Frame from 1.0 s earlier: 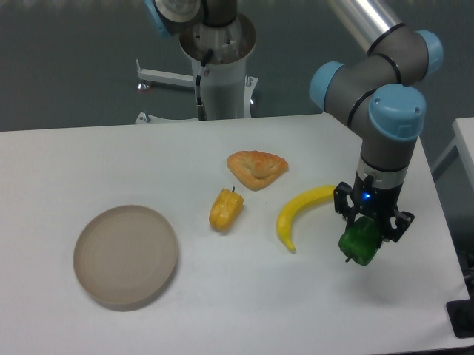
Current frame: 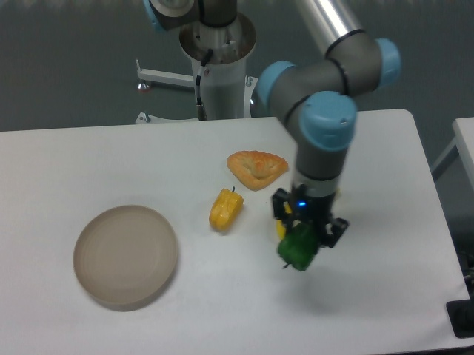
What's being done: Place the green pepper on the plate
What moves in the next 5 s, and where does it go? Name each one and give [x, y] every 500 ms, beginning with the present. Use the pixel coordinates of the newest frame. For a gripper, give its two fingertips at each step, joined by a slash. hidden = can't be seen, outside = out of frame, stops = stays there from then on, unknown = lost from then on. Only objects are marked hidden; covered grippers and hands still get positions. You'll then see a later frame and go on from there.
green pepper: [299, 246] [244, 249] [188, 253] [133, 256] [128, 253] [124, 251] stops
gripper: [314, 245]/[298, 236] [231, 251]/[214, 242] [176, 246]/[159, 239] [148, 255]/[130, 248] [136, 251]/[121, 241] [132, 250]/[118, 241] [132, 251]/[118, 241] [134, 252]/[117, 240] [138, 254]/[113, 236] [146, 252]/[113, 231] [220, 249]/[182, 231]

